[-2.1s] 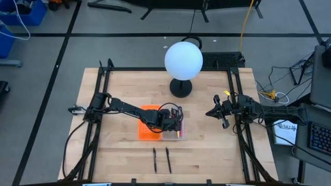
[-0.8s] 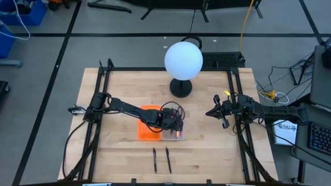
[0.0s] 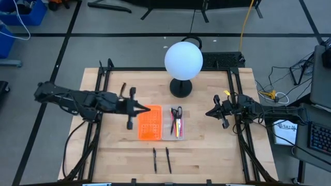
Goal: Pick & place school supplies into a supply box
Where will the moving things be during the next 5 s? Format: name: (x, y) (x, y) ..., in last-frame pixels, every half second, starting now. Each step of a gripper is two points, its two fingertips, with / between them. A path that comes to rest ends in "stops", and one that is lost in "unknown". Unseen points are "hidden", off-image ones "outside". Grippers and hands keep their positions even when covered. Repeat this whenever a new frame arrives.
robot's left gripper: (151, 108)/(151, 108) (132, 100)/(132, 101) (135, 109)/(135, 109) (134, 104)/(134, 105) (131, 96)/(132, 97) (132, 96)/(132, 98) stops
robot's right gripper: (205, 114)/(205, 114) (205, 114)/(205, 114) (205, 115)/(205, 115) (203, 105)/(203, 105) (184, 133)/(184, 133) (165, 158)/(165, 158) (163, 158)/(166, 156) (169, 160)/(174, 158) (166, 165)/(171, 163) (175, 163)/(179, 161) (183, 159)/(184, 158)

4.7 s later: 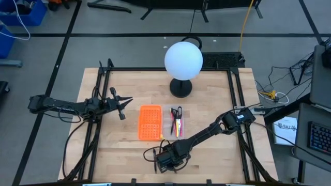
clear supply box with orange lid: (161, 122) (161, 122) (161, 115) (161, 112) stops
black pen: (173, 124) (173, 124) (170, 120) (169, 118) stops
black pen: hidden hidden (166, 149) (163, 137) (165, 120) (169, 113) stops
robot's right gripper: (179, 161)/(183, 159) (181, 159)/(182, 159) (174, 153)/(175, 152) (165, 147)/(166, 147) (165, 124)/(165, 124) (167, 116)/(168, 115) (170, 117)/(171, 117) (168, 117)/(172, 117) (171, 108)/(174, 105) (179, 115)/(179, 115) (198, 110)/(198, 110)

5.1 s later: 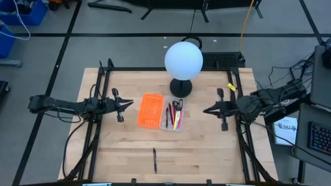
black pen: (155, 160) (155, 160) (155, 160) (155, 160) (155, 160) hidden hidden hidden hidden (148, 144) (157, 131)
robot's left gripper: (133, 101)/(134, 102) (134, 101)/(134, 102) (134, 100)/(134, 100) (139, 114)/(139, 114) (147, 147)/(147, 147) (152, 159)/(152, 159) (153, 158)/(159, 161) (151, 163)/(157, 165) (153, 162)/(154, 162) (150, 152)/(151, 152) (152, 136)/(153, 136)
robot's right gripper: (203, 111)/(203, 111) (207, 117)/(207, 117) (206, 117)/(206, 117) (208, 125)/(208, 125) (209, 128)/(209, 128) (211, 132)/(211, 132) stops

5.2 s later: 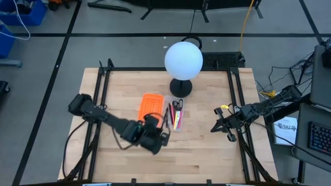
black pen: (163, 122) (168, 111) (170, 110) (170, 110) (169, 113) stops
robot's left gripper: (160, 129)/(161, 129) (165, 115)/(166, 115) (169, 112)/(170, 112) (168, 115)/(169, 115) (168, 116)/(171, 117) (169, 110)/(174, 114) (157, 123)/(157, 124) (150, 105)/(150, 105) (136, 106)/(136, 106) (132, 111)/(132, 111) (133, 115)/(133, 115)
robot's right gripper: (211, 131)/(211, 131) (211, 131)/(211, 131) (211, 131)/(211, 131) (211, 131)/(211, 131) (211, 131)/(211, 131) (211, 132)/(211, 132) (211, 132)/(211, 132) (211, 124)/(211, 124) (207, 117)/(207, 117) (208, 109)/(208, 109) (205, 110)/(205, 110)

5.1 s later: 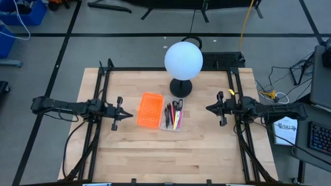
robot's left gripper: (133, 116)/(133, 116) (131, 115)/(131, 115) (130, 116)/(130, 116) (130, 117)/(130, 117) (130, 117)/(130, 118) (130, 109)/(130, 109) (131, 102)/(131, 102) (131, 103)/(131, 103) (133, 108)/(133, 108) (137, 114)/(137, 114) (140, 117)/(140, 117)
robot's right gripper: (205, 109)/(205, 109) (207, 110)/(207, 110) (207, 111)/(207, 111) (208, 112)/(208, 112) (208, 111)/(208, 111) (208, 111)/(208, 111) (208, 107)/(208, 107) (196, 110)/(196, 110) (191, 112)/(191, 112) (191, 108)/(191, 108) (191, 108)/(191, 108)

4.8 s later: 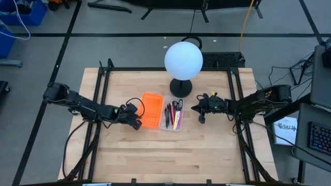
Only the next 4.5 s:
robot's left gripper: (139, 116)/(139, 116) (141, 120)/(141, 120) (142, 123)/(142, 123) (145, 124)/(145, 124) (140, 123)/(140, 123) (143, 116)/(143, 116) (132, 108)/(132, 108) stops
robot's right gripper: (191, 107)/(191, 107) (191, 108)/(191, 108) (190, 108)/(190, 108) (190, 108)/(190, 108) (192, 108)/(192, 108) (197, 109)/(197, 109) (200, 110)/(200, 110) (203, 103)/(203, 103) stops

